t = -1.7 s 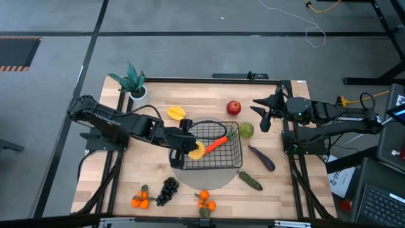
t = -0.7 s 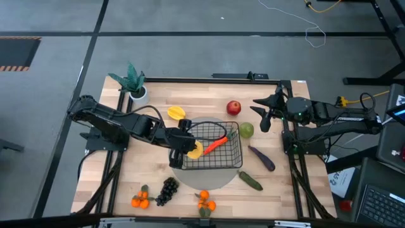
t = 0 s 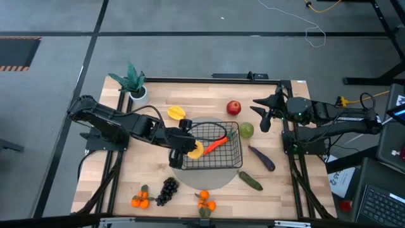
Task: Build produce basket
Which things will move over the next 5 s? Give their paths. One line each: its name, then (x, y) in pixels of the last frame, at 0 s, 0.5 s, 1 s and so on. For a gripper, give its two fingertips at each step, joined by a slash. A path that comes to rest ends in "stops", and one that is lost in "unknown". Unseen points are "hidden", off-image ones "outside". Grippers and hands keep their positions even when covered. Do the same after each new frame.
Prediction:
yellow round produce: (195, 149) (196, 155) (197, 159) stops
robot's left gripper: (197, 147)/(197, 147) (197, 148)/(197, 149) (198, 143)/(197, 148) (199, 137)/(198, 141) (182, 134)/(182, 138) (177, 136)/(177, 140) (170, 133)/(170, 137) (154, 116)/(155, 120) (160, 114)/(161, 118) (162, 119)/(164, 122) (162, 119)/(164, 122)
robot's right gripper: (250, 107)/(253, 101) (250, 107)/(253, 101) (250, 106)/(253, 101) (250, 107)/(253, 101) (254, 112)/(258, 107) (255, 121)/(258, 117) (253, 122)/(257, 119) (253, 122)/(257, 119) (253, 122)/(256, 118) (252, 126)/(255, 123) (250, 128)/(254, 125)

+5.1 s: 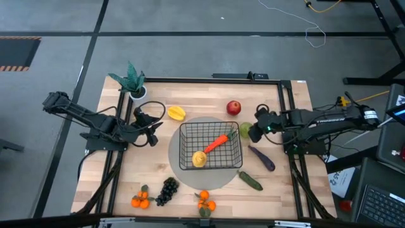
green pear: (246, 130) (246, 130) (246, 130) (245, 128) (245, 126) (243, 122) (236, 109) (229, 115) (222, 133) (218, 144) (216, 144)
robot's right gripper: (250, 128)/(253, 125) (247, 130)/(251, 127) (247, 130)/(250, 126) (248, 128)/(249, 128) (248, 128)/(248, 127) (246, 117)/(246, 117) (242, 106)/(242, 106) (233, 108)/(233, 108) (231, 133)/(231, 133) (227, 146)/(227, 146) (224, 143)/(224, 143)

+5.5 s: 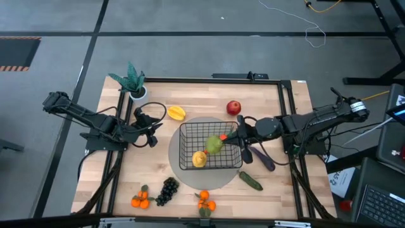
robot's right gripper: (223, 143)/(223, 143) (226, 151)/(226, 151) (227, 151)/(227, 151) (227, 143)/(227, 143) (225, 140)/(225, 135) (229, 140)/(230, 135) (257, 153)/(258, 149) (262, 152)/(264, 148) (256, 156)/(261, 151) (259, 162)/(263, 157) (261, 161)/(264, 157)

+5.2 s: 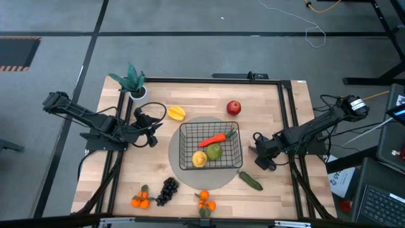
purple eggplant: (263, 158) (261, 160) (253, 156) (260, 155) (267, 163) (260, 153) (254, 143) (258, 138) (262, 132) (262, 123) (256, 108)
orange carrot: (216, 139) (216, 139) (218, 142) (219, 147) (219, 146) (219, 145) (217, 141) stops
robot's right gripper: (261, 160)/(263, 158) (262, 162)/(263, 160) (253, 161)/(252, 158) (259, 155)/(259, 152) (268, 167)/(269, 165) (257, 156)/(257, 154) (250, 144)/(250, 141) (256, 145)/(257, 142) (265, 142)/(266, 139) (265, 119)/(267, 117) (260, 95)/(264, 93)

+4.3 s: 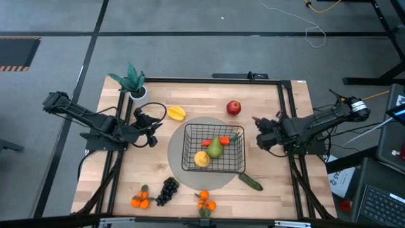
purple eggplant: (264, 129) (259, 114) (253, 99) (232, 106) (228, 112) (229, 118) (229, 124) (225, 127) (225, 132) (227, 137) (225, 145)
robot's right gripper: (265, 129)/(267, 127) (261, 102)/(264, 100) (248, 97)/(250, 95) (226, 107)/(227, 104) (224, 116)/(225, 113) (226, 119)/(227, 115) (227, 126)/(227, 123) (223, 130)/(223, 127) (223, 136)/(223, 133) (223, 141)/(223, 137) (224, 147)/(223, 141)

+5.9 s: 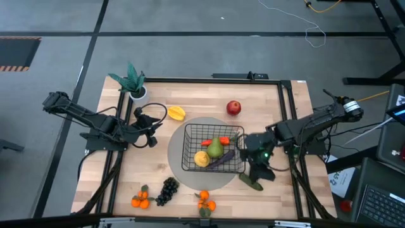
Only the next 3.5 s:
green cucumber: (251, 181) (251, 181) (251, 181) (251, 181) (251, 182) hidden hidden (251, 192)
robot's right gripper: (252, 185)/(250, 180) (252, 177)/(254, 171) (254, 184)/(255, 178) (256, 188)/(256, 182) (257, 189)/(259, 183) (264, 190)/(264, 188) (276, 193)/(276, 192) (260, 190)/(260, 189)

